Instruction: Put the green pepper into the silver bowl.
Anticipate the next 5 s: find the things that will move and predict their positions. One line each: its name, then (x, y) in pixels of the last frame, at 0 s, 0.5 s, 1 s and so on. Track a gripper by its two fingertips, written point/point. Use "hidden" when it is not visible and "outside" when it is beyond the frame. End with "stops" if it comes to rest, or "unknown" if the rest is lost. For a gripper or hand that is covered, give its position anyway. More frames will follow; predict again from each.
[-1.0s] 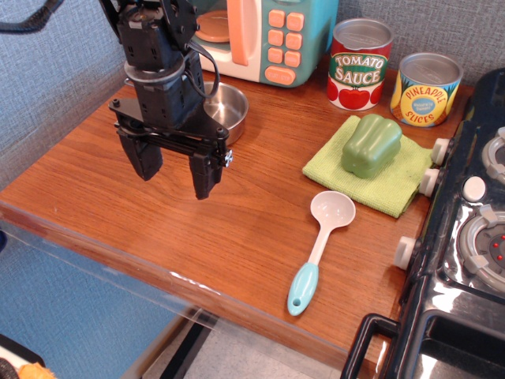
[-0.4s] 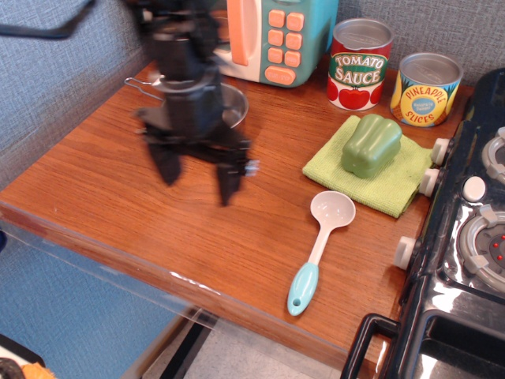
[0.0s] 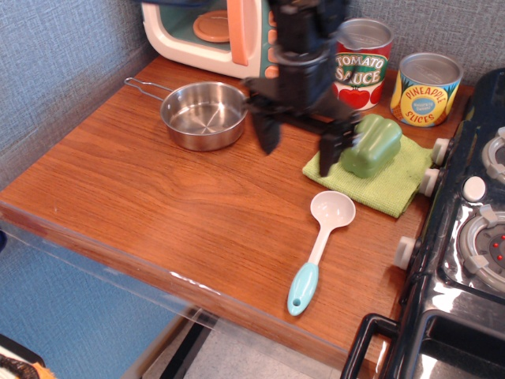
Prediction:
green pepper: (372, 146) (372, 146) (372, 146) (371, 146) (367, 147) (352, 91) (305, 81) (252, 92) (199, 103) stops
black robot gripper: (268, 153)/(324, 175) (326, 133)/(383, 151) (331, 158)/(386, 178) (327, 168)/(380, 188) (331, 169)/(377, 187) (317, 114)/(364, 129) (268, 100)/(315, 114) (212, 105)/(259, 119) (155, 110)/(204, 125) (161, 103)/(214, 118) (153, 131)/(208, 148)

